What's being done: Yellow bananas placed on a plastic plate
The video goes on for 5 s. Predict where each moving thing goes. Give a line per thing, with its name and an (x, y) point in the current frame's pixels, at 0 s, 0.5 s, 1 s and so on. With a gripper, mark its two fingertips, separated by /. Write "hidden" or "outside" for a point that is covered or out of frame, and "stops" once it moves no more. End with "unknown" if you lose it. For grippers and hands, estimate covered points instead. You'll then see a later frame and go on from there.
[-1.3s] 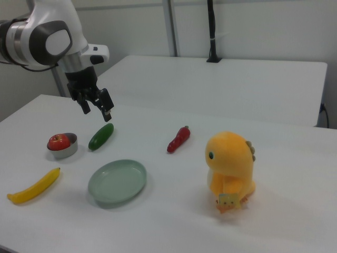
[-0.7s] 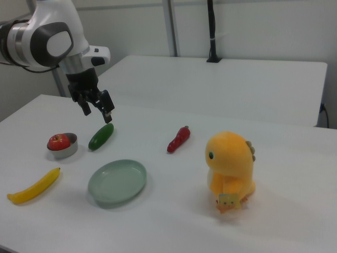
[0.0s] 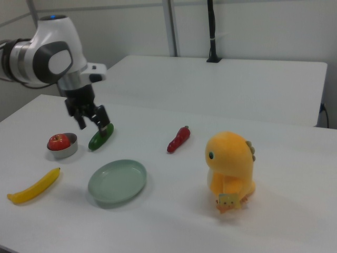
yellow banana: (36, 189) (36, 189) (36, 189) (36, 189) (36, 189) (36, 189) (36, 188) (36, 186) (66, 172) (99, 178) (113, 181)
gripper: (106, 135)/(87, 128) (69, 153)/(51, 146) (46, 163)/(31, 154) (39, 177)/(24, 169) (43, 187)/(28, 179) (44, 191)/(29, 183) (41, 189)/(36, 186) (43, 186)/(38, 184) (73, 172)/(68, 169) (113, 168)/(107, 166) (124, 173)/(107, 167)

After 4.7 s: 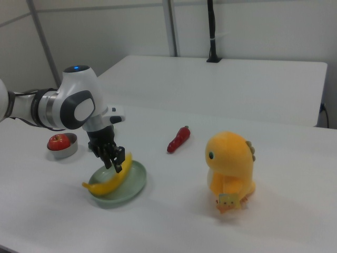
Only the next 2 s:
gripper: (119, 171)/(111, 168) (125, 169)/(106, 163) (123, 139)/(104, 133) (116, 117)/(98, 111) (110, 113)/(92, 105)

